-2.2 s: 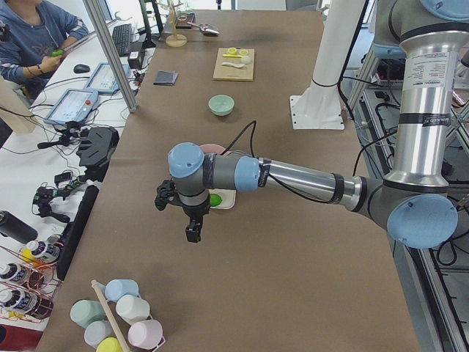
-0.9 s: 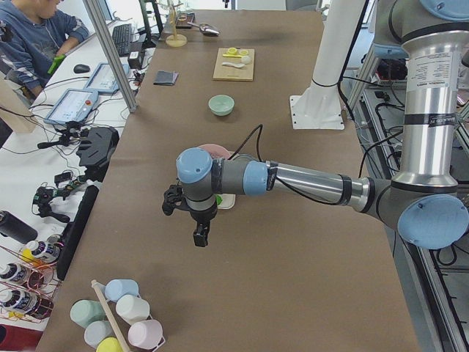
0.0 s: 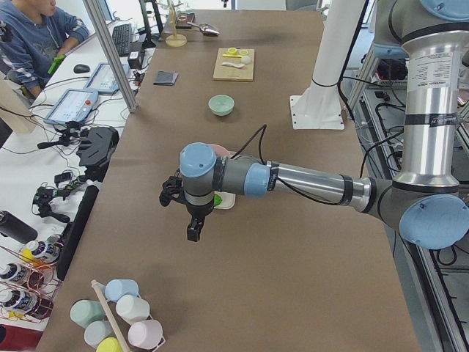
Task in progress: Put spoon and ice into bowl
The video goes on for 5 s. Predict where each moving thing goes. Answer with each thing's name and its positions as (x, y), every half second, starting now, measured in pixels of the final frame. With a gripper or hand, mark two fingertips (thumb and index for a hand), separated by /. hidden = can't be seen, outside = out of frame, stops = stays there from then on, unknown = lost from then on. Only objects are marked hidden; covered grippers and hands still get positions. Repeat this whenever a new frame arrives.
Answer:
human hand on the right: (57, 53)/(58, 58) (58, 52)/(59, 57) (58, 52)/(59, 57) (55, 36)/(53, 38) (50, 15)/(44, 11) outside outside outside outside outside outside
robot's left gripper: (196, 237)/(206, 213) (191, 231)/(202, 208) (193, 206)/(198, 184) (196, 179)/(197, 160) (198, 167)/(199, 150) stops
robot's right gripper: (226, 6)/(224, 0) (226, 6)/(223, 1) (226, 7)/(223, 1) (223, 13)/(221, 8) (220, 25)/(218, 19) (218, 40)/(218, 35) (222, 54)/(224, 49) (227, 62)/(229, 56) (230, 65)/(231, 60) stops

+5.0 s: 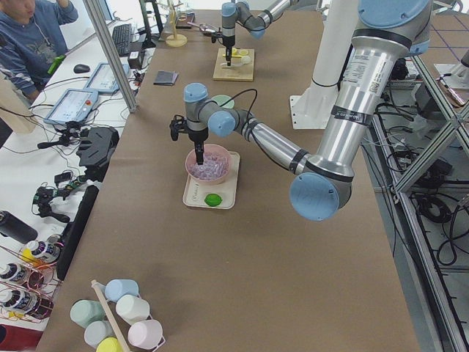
white spoon: (233, 65) (227, 71) (223, 76) (222, 79) (221, 81) (220, 81) hidden hidden hidden (218, 103) hidden
clear ice cube: (203, 169) (203, 169) (203, 169) (203, 169) (203, 165) (203, 158) (203, 132) (210, 118) (216, 110) (222, 102) hidden
robot's left gripper: (200, 164)/(200, 149) (202, 168)/(202, 154) (203, 171)/(204, 159) (203, 172)/(204, 164) (204, 170)/(204, 166) (203, 158)/(204, 155) (203, 135)/(203, 131) (214, 116)/(214, 112) (221, 110)/(221, 106) (224, 102)/(224, 99) (224, 103)/(224, 94)
robot's right gripper: (230, 64)/(230, 63) (221, 67)/(222, 66) (218, 75)/(219, 74) (218, 79)/(219, 78) (218, 80)/(219, 79) (216, 80)/(218, 79) (214, 84)/(216, 83) (210, 88)/(212, 87) (209, 88)/(216, 87) (212, 77)/(221, 73) (215, 62)/(222, 58)

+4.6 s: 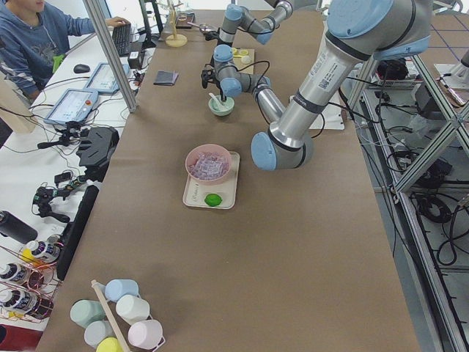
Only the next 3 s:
robot's left gripper: (224, 102)/(224, 98) (224, 103)/(224, 92) (210, 119)/(211, 103) (194, 150)/(201, 134) (191, 196)/(203, 178) (207, 230)/(216, 208) (210, 237)/(216, 214)
robot's right gripper: (212, 73)/(221, 69) (216, 59)/(223, 55) (218, 47)/(223, 42) (218, 33)/(220, 27) (218, 18)/(219, 12) (221, 11)/(220, 4) (223, 10)/(221, 3)

